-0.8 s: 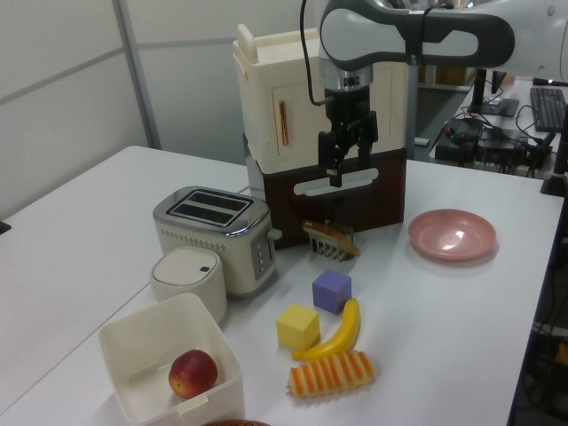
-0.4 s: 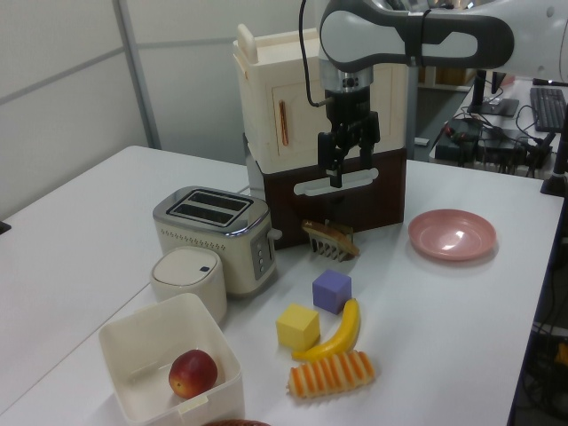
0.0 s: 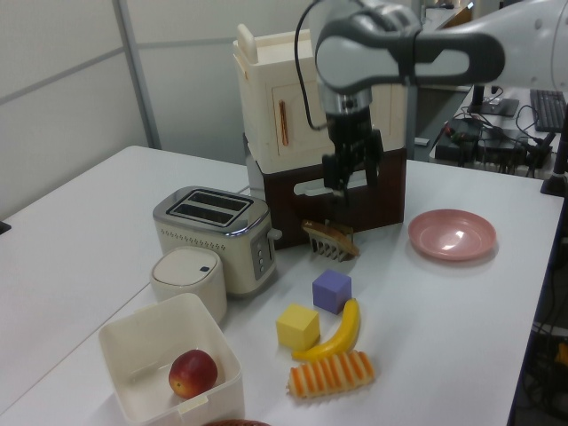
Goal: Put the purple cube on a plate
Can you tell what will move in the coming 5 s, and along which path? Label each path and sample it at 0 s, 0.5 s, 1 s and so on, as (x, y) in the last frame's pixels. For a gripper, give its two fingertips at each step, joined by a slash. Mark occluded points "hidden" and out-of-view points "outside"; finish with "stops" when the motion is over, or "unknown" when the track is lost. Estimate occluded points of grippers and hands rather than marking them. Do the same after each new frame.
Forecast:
purple cube: (332, 291) (332, 291) (332, 291) (335, 288) (366, 249) (416, 229) (458, 220) (462, 228) stops
gripper: (371, 185)/(345, 204) (372, 223)/(349, 246) (348, 262)/(325, 287) (343, 278)/(324, 300) (369, 245)/(355, 260) (433, 209)/(424, 223) (461, 210)/(450, 225) (461, 206)/(446, 225) (421, 184)/(399, 201) (371, 192)/(344, 213) (357, 204)/(327, 226)

